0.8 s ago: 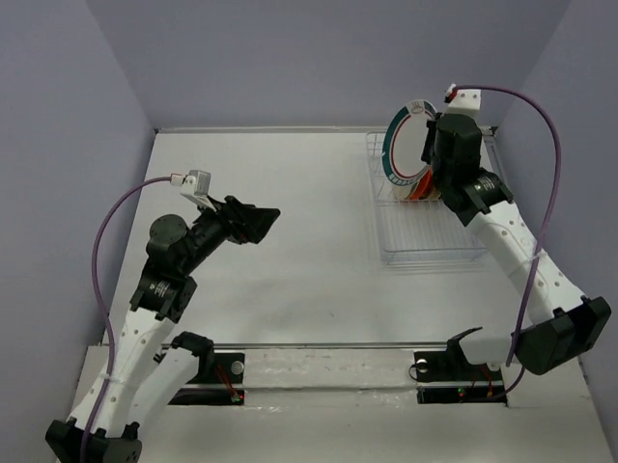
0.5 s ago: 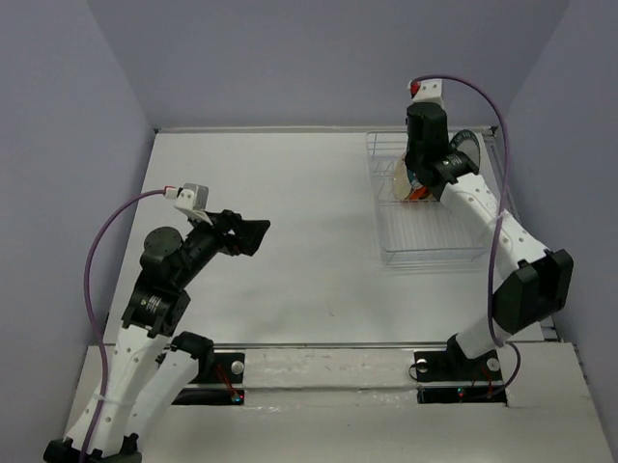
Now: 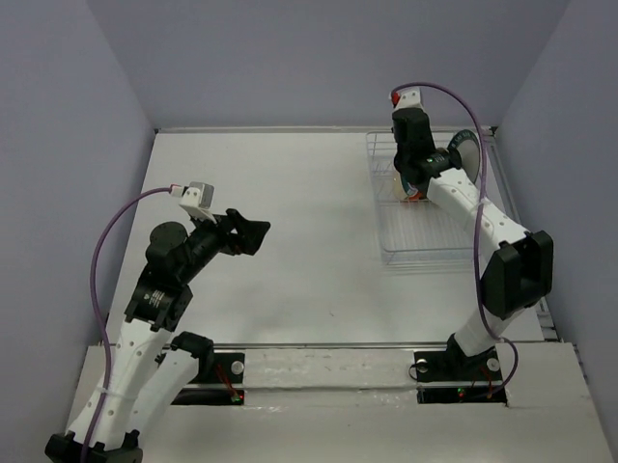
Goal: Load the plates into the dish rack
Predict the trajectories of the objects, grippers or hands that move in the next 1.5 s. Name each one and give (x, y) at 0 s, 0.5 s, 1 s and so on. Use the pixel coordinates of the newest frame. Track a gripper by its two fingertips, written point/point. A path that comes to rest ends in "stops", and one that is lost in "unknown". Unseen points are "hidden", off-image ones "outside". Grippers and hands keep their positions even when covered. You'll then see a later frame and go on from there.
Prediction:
robot's left gripper: (240, 217)/(268, 222) (239, 216)/(267, 221) (233, 212)/(261, 215) (217, 179)/(244, 190)
robot's right gripper: (426, 141)/(427, 141) (411, 154)/(412, 154) (408, 131)/(447, 132) (446, 185)/(478, 185)

